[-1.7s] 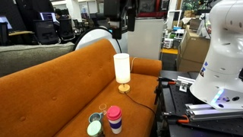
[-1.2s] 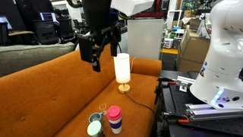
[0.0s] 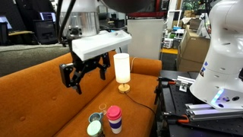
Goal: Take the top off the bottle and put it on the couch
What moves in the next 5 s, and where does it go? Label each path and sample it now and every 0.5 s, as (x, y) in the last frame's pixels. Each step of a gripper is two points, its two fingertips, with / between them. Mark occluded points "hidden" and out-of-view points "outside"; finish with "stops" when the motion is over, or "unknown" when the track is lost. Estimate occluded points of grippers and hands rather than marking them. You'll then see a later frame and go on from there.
gripper: (101, 79)/(79, 91) (91, 88)/(71, 100) (91, 88)/(70, 100) (94, 96)/(73, 108) (90, 107)/(72, 117) (91, 110)/(73, 121) (91, 110)/(74, 121) (99, 116)/(85, 127) (98, 119)/(84, 130) (98, 120)/(85, 131) (100, 123)/(87, 133)

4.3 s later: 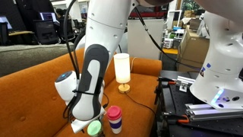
light green round lid: (94, 128) (94, 128) (94, 128) (94, 128) (94, 128) (94, 128) (92, 127) (89, 125) (87, 120) (96, 109) hidden
gripper: (98, 120)/(84, 130) (100, 121)/(86, 132) (101, 124)/(88, 135) (101, 124)/(89, 135) (101, 124)/(89, 135) (100, 125)/(88, 135) (100, 124)/(88, 134) (97, 123)/(85, 133) (93, 118)/(80, 126) (101, 109)/(89, 111) (115, 106)/(105, 104)

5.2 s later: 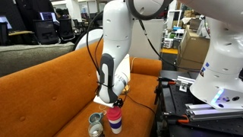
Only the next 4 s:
gripper: (119, 108)/(110, 105) (125, 113)/(117, 109) (125, 113)/(119, 107) (125, 114)/(119, 107) (125, 112)/(121, 105) (124, 112)/(120, 105) (125, 112)/(122, 105) (125, 113)/(123, 107) (120, 111)/(118, 104)

